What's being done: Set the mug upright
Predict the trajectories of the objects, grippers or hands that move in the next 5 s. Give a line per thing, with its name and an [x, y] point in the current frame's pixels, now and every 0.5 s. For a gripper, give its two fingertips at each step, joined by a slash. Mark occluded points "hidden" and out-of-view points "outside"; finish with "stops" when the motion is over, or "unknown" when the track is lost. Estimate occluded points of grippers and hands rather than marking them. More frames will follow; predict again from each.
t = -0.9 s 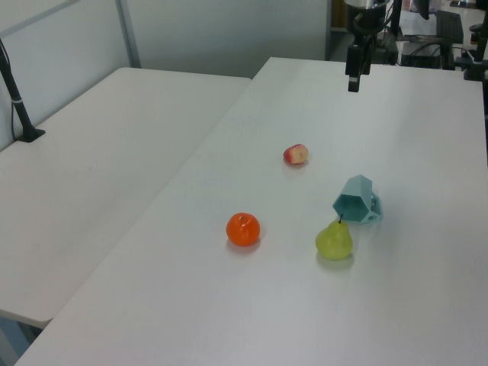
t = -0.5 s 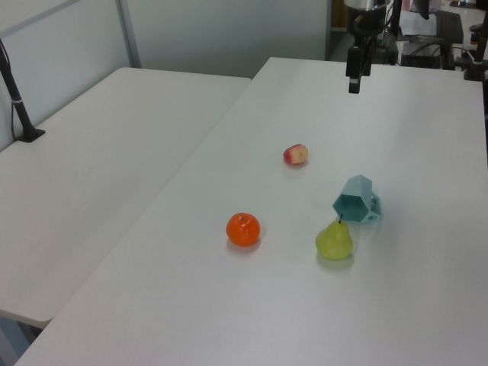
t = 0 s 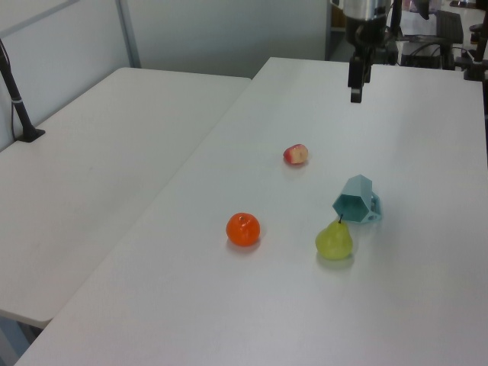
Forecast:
teal hexagonal mug: [356, 201] [356, 201] [356, 201] [356, 201] [356, 201] [356, 194] [355, 173] [349, 172] [339, 185] [340, 189] [341, 189]
gripper: [371, 85]/[362, 104] [375, 113]/[368, 142] [376, 151]/[366, 185] [372, 175]/[361, 210] [368, 185]/[361, 205] [367, 179]/[365, 184] [365, 161]/[364, 165] [357, 161]/[357, 164] [341, 178]/[341, 181] [342, 177]/[342, 182] [340, 157]/[342, 171]

